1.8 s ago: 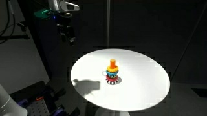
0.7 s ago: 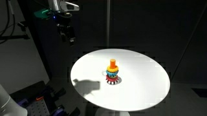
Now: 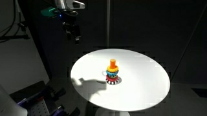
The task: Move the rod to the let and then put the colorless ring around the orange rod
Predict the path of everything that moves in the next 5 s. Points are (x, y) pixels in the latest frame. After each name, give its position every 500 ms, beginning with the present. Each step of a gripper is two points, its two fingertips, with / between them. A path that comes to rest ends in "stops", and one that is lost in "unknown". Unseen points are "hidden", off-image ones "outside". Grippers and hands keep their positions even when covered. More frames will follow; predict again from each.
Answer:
orange rod with stacked colorful rings: (112, 73) (112, 73) (112, 73) (112, 73) (112, 73) (112, 73) (112, 73) (111, 72) (110, 71) (109, 69) (105, 67)
gripper: (77, 45)/(70, 41) (89, 46)/(83, 43) (98, 52)/(91, 48) (101, 53)/(94, 48) (103, 52)/(96, 48) (110, 56)/(102, 52) (115, 61)/(108, 57) (117, 64)/(110, 59) (116, 64)/(112, 62) (112, 61)/(109, 59) (108, 58)/(104, 56)

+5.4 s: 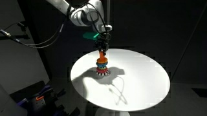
orange rod with stacked colorful rings: (102, 65) (99, 62) (96, 61) (95, 62) (94, 64) stops
gripper: (105, 55)/(101, 54) (102, 53)/(98, 52) (99, 53)/(95, 52) (97, 54)/(93, 53) (99, 53)/(92, 51) (104, 53)/(96, 51) (105, 57)/(98, 54) (107, 61)/(101, 57) (108, 63)/(102, 59) (108, 64)/(102, 60) (108, 68)/(102, 64)

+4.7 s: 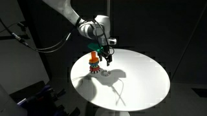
colorless transparent ring: (106, 73) (106, 73) (106, 73) (106, 73) (106, 73) (106, 73) (106, 73) (106, 73) (106, 73) (106, 73) (107, 69)
gripper: (108, 66)/(101, 61) (109, 70)/(102, 65) (110, 72)/(104, 68) (111, 72)/(104, 68) (111, 73)/(104, 69) (111, 75)/(104, 70) (111, 75)/(105, 70) (111, 74)/(105, 70) (110, 75)/(104, 70) (110, 75)/(105, 70) (111, 71)/(105, 67)

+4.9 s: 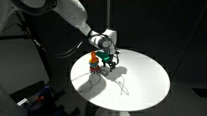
colorless transparent ring: (107, 70) (107, 63) (105, 56) (101, 51) (97, 50) (94, 50) (93, 52) (93, 54) (92, 57) (92, 59) (92, 59)
gripper: (111, 72)/(105, 67) (111, 65)/(105, 61) (110, 57)/(104, 54) (105, 52)/(98, 48) (101, 50)/(94, 46) (98, 52)/(92, 48) (97, 54)/(90, 50) (97, 56)/(90, 52) (98, 56)/(90, 54) (97, 56)/(90, 53) (98, 54)/(91, 51)

